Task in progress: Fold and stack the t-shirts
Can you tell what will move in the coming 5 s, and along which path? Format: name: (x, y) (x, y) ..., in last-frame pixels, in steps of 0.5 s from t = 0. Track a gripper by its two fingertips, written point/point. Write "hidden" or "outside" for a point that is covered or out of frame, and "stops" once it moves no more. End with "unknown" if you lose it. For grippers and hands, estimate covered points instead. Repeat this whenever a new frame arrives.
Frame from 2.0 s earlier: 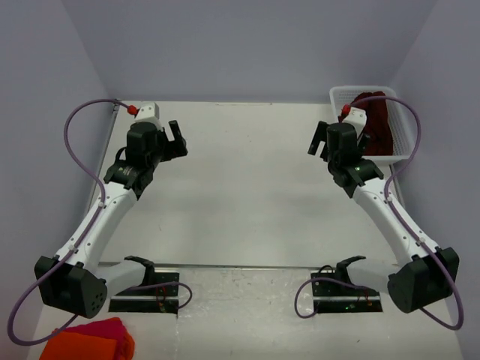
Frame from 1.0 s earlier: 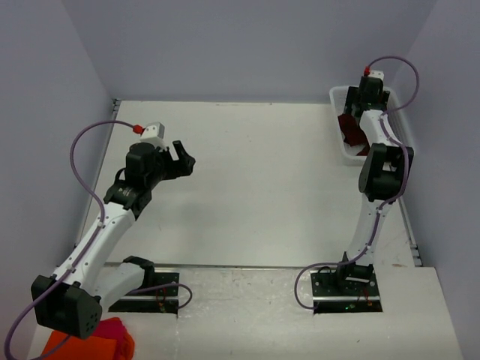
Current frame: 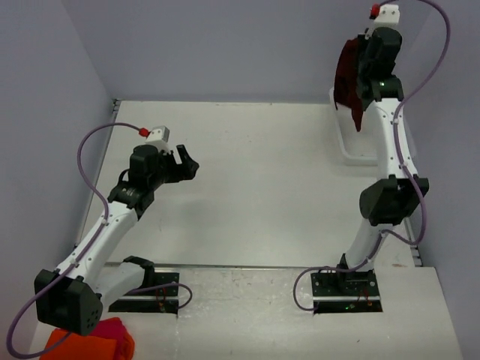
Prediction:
dark red t-shirt: (353, 81) (291, 112) (237, 165) (201, 195) (238, 194) (252, 178) (252, 178) (252, 178) (250, 178) (246, 180) (245, 183)
robot's left gripper: (177, 166)/(198, 164) (156, 164)/(179, 157) (130, 158)/(153, 145) (111, 157)/(133, 142) (112, 155)/(136, 140) (174, 181)/(191, 177) (193, 193)/(208, 190) (206, 203)/(219, 201) (220, 203)/(220, 203) (214, 195)/(214, 195) (214, 203)/(214, 203)
robot's right gripper: (366, 49)/(366, 49) (321, 27)/(321, 27) (235, 123)/(235, 123) (198, 159)/(198, 159) (251, 140)/(274, 129) (265, 138)/(288, 132) (271, 161)/(286, 158) (271, 161)/(285, 159) (273, 159)/(285, 157) (266, 172)/(275, 170) (258, 178)/(267, 177)

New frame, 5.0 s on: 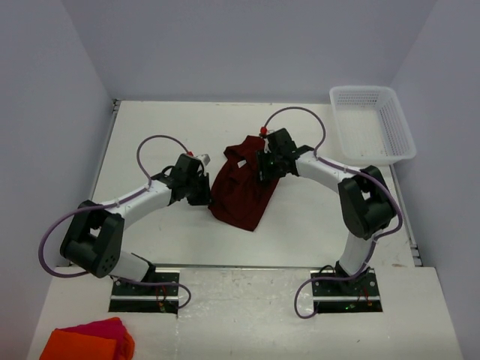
dark red t-shirt: (245, 183) (245, 183) (245, 184) (245, 186) (243, 195) (246, 194) (251, 189) (258, 173) (264, 176) (282, 218) (300, 260)
robot's left gripper: (214, 203)/(214, 203) (214, 202)/(214, 202) (212, 203)/(212, 203) (204, 202)/(216, 203) (208, 194)/(210, 194) (212, 191)/(213, 191) (214, 196)/(215, 196) (208, 194)/(209, 194) (208, 197)/(209, 197) (210, 198)/(210, 198) (194, 164)/(198, 163)
robot's right gripper: (258, 178)/(267, 177) (262, 180)/(269, 179) (267, 174)/(267, 174) (266, 157)/(266, 157) (263, 163)/(263, 163) (262, 166)/(262, 166) (271, 123)/(271, 123) (270, 82)/(270, 82) (282, 79)/(282, 79) (270, 119)/(270, 119) (359, 195)/(359, 195)

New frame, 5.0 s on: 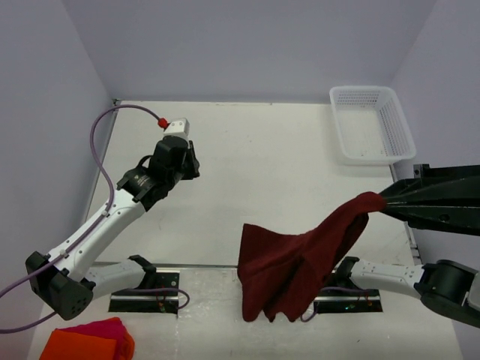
dark red t-shirt: (300, 259) (276, 248) (247, 224) (247, 223) (247, 223) (247, 223) (247, 223) (247, 214) (248, 206) (251, 200) (253, 197)
robot's left gripper: (194, 164)/(198, 163) (179, 171)/(194, 170) (187, 176)/(200, 175) (206, 202)/(216, 201) (209, 198)/(219, 198) (204, 194)/(215, 194) (203, 194)/(214, 194) (200, 195)/(212, 195) (203, 198)/(214, 198) (221, 215)/(224, 215) (225, 226)/(225, 226)
robot's right gripper: (359, 195)/(359, 195) (217, 73)/(217, 73) (238, 94)/(256, 83) (254, 199)/(263, 195) (239, 225)/(250, 219) (233, 231)/(241, 227) (236, 224)/(236, 224) (244, 154)/(244, 154) (268, 128)/(268, 128) (288, 122)/(288, 122) (291, 119)/(291, 119)

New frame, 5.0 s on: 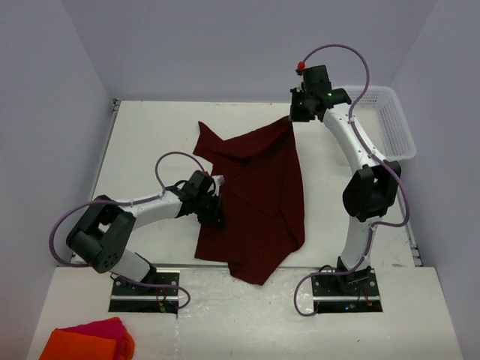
dark red t-shirt: (253, 197) (256, 191) (249, 187) (241, 184) (238, 186) (235, 188) (234, 197) (234, 203) (234, 206) (234, 210) (234, 211)
robot's left gripper: (225, 226)/(225, 226) (222, 219)/(222, 219) (207, 195)/(207, 195) (192, 186)/(192, 186) (179, 171)/(179, 171) (179, 171)/(179, 171) (184, 181)/(184, 181) (190, 193)/(190, 193) (192, 180)/(192, 180) (176, 178)/(176, 178) (176, 171)/(176, 171)
robot's right gripper: (291, 119)/(291, 119) (300, 117)/(300, 117) (302, 126)/(302, 126) (301, 144)/(301, 144) (308, 149)/(308, 149) (287, 180)/(287, 180) (284, 210)/(284, 210) (272, 233)/(272, 233) (271, 271)/(271, 271) (256, 257)/(270, 253) (291, 150)/(306, 153)

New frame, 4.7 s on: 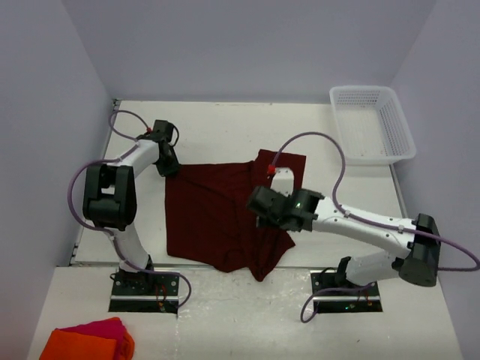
dark red t-shirt: (234, 211) (234, 211) (234, 211) (234, 211) (234, 211) (231, 213) (225, 219) (222, 221) stops
robot's left gripper: (175, 176)/(175, 176) (178, 170)/(178, 170) (178, 169)/(178, 169) (202, 173)/(202, 173) (264, 190)/(264, 190) (272, 215)/(272, 215) (253, 230)/(253, 230) (251, 234)/(251, 234) (244, 241)/(244, 241) (245, 223)/(245, 223) (263, 225)/(263, 225)
robot's right gripper: (263, 219)/(284, 218) (286, 145)/(298, 147) (297, 155)/(308, 156) (296, 156)/(307, 158) (302, 152)/(305, 153) (297, 151)/(311, 153) (293, 172)/(307, 175) (289, 177)/(303, 180) (289, 176)/(302, 180) (275, 179)/(289, 181) (284, 177)/(300, 181)

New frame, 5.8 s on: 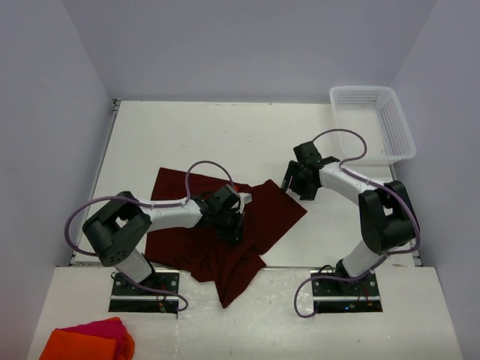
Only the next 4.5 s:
robot's left gripper: (243, 245)/(243, 245) (243, 244)/(243, 244) (241, 243)/(241, 243) (237, 244)/(237, 244) (237, 243)/(237, 243) (236, 243)/(236, 243) (234, 241)/(234, 241) (209, 161)/(218, 159) (172, 170)/(185, 165) (156, 169)/(169, 165)
robot's right gripper: (284, 192)/(299, 197) (290, 206)/(306, 213) (293, 209)/(309, 215) (291, 205)/(307, 212) (292, 205)/(303, 210) (295, 207)/(301, 210) (299, 208)/(299, 208) (296, 191)/(296, 191) (292, 188)/(292, 188) (290, 192)/(290, 192)

